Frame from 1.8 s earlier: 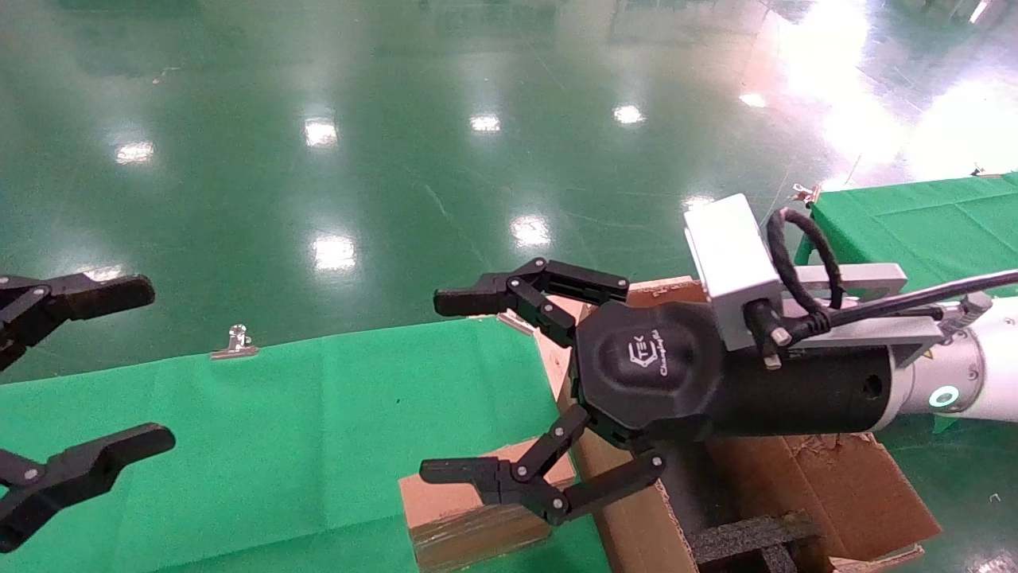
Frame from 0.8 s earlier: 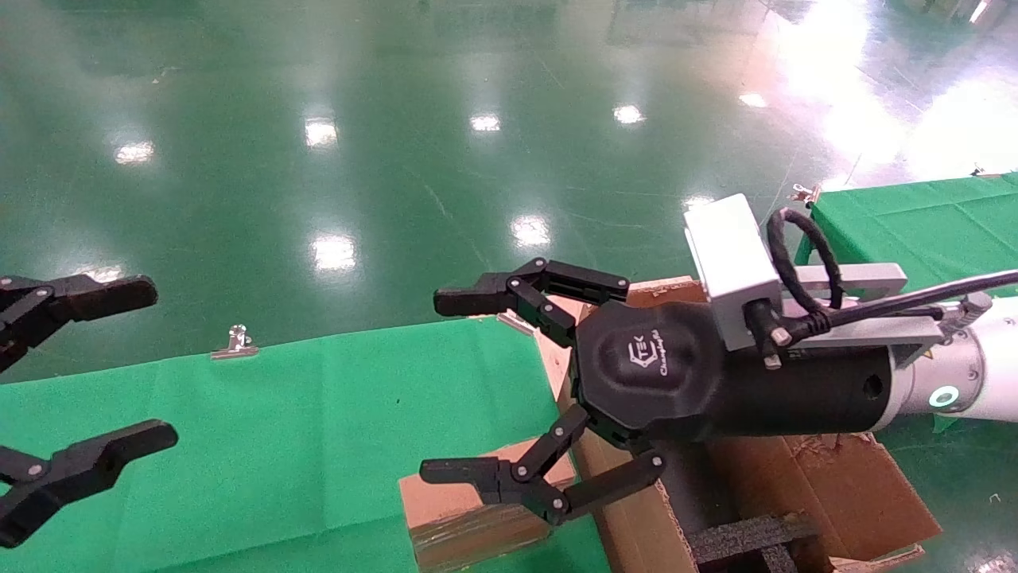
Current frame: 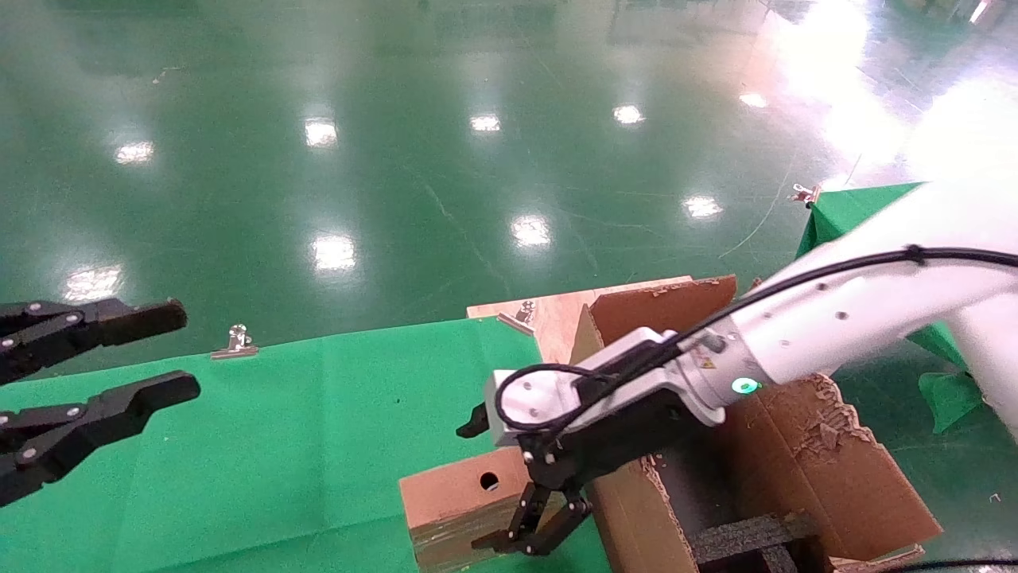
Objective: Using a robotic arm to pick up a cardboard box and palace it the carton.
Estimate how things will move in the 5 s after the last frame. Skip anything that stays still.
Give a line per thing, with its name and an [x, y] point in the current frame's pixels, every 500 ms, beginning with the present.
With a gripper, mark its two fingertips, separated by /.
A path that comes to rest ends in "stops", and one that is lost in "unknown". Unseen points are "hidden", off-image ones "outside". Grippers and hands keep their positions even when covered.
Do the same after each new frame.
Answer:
small brown cardboard box: [485, 506] [485, 506] [485, 506] [485, 506] [486, 502] [492, 438] [508, 333] [560, 297] [730, 313] [807, 347] [824, 366]
robot's left gripper: [49, 422]/[36, 336] [58, 388]/[54, 360] [58, 377]/[57, 370] [58, 380]/[56, 367] [55, 406]/[45, 346] [37, 442]/[21, 325] [21, 461]/[4, 317] stops
robot's right gripper: [473, 539]/[460, 448] [507, 525]/[484, 448] [519, 523]/[490, 451] [515, 519]/[490, 457] [507, 509]/[492, 472] [504, 445]/[498, 430] [520, 311]/[516, 297] [583, 278]/[580, 265] [755, 298]/[753, 286] [846, 339]/[844, 328] [834, 352]/[837, 344]

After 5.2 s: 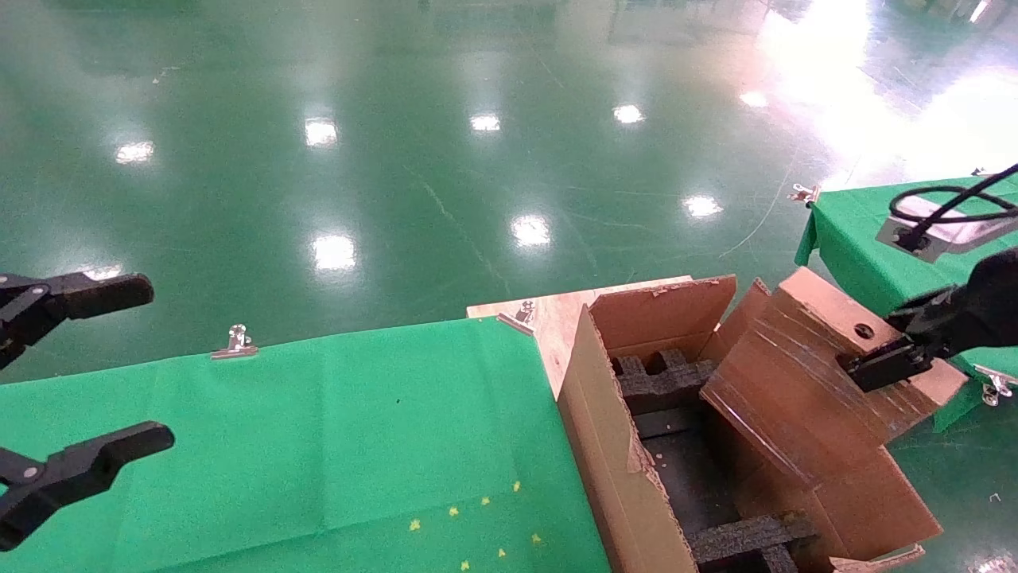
small brown cardboard box: [829, 377] [833, 387] [828, 395] [815, 401] [803, 406] [784, 416] [771, 428] [763, 437] [758, 443] [756, 445] [740, 456]
robot's right gripper: [836, 361]/[841, 354] [846, 370]/[853, 366] [841, 380]/[848, 377] [823, 388]/[831, 386] [810, 390]/[817, 388] [788, 401]/[795, 398] [771, 416]/[778, 414] [759, 433]/[765, 431] [753, 441]/[759, 439] [750, 441]/[760, 437] [747, 428]/[772, 419]

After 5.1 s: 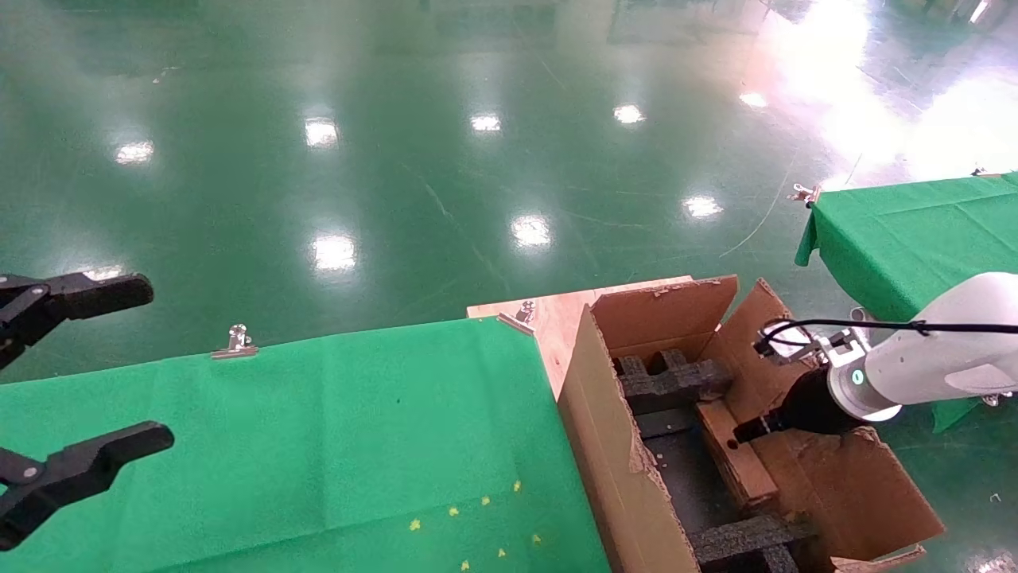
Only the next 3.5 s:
robot's right gripper: [744, 420]/[773, 410] [690, 340]/[732, 322] [613, 310]/[652, 293] [583, 313]/[618, 294] [508, 345]/[538, 305] [450, 384]/[472, 313] [425, 423]/[438, 317] [438, 451]/[445, 316]

